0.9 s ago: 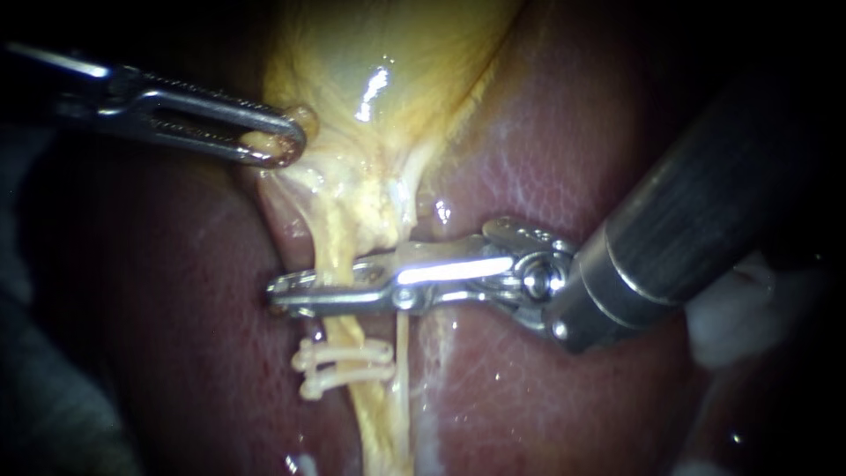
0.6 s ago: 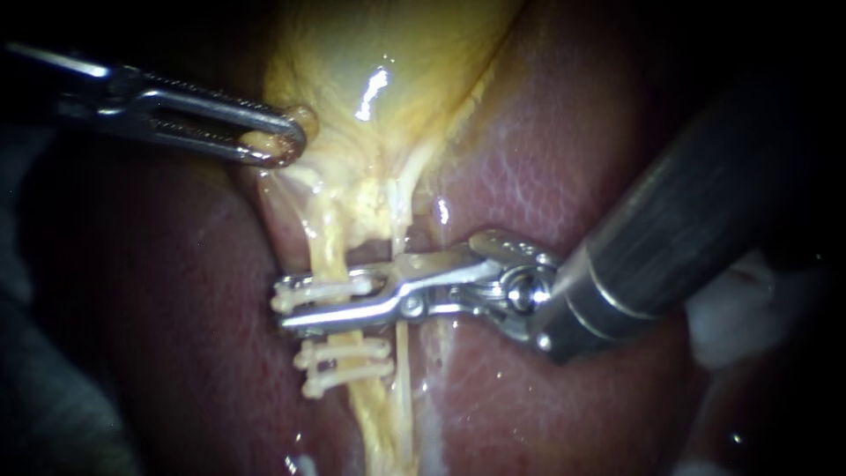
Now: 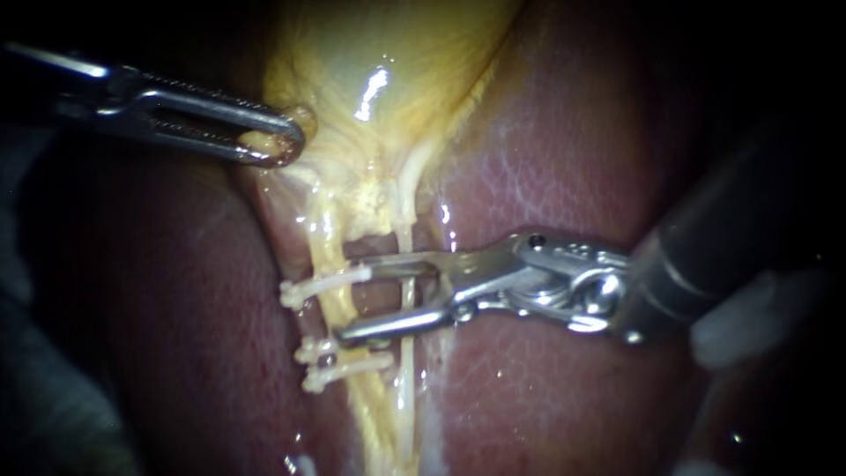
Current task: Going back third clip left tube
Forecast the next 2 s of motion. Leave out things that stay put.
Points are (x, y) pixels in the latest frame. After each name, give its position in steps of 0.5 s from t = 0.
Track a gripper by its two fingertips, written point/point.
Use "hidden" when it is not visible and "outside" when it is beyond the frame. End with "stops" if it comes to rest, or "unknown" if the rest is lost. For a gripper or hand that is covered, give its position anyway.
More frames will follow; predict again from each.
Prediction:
white surgical clip: (324, 284) (319, 282) (319, 282) (338, 292) (353, 300)
yellow gallbladder: (387, 87) (383, 85) (383, 85) (397, 89) (408, 93)
thick yellow duct: (345, 337) (341, 335) (341, 335) (359, 341) (373, 346)
left gripper: (303, 145)/(308, 128) (292, 140)/(299, 123) (292, 140)/(299, 123) (331, 158)/(338, 141) (362, 172)/(369, 155)
right gripper: (360, 268)/(338, 337) (442, 259)/(443, 349) (484, 249)/(489, 338) (496, 238)/(500, 326) (505, 229)/(509, 316)

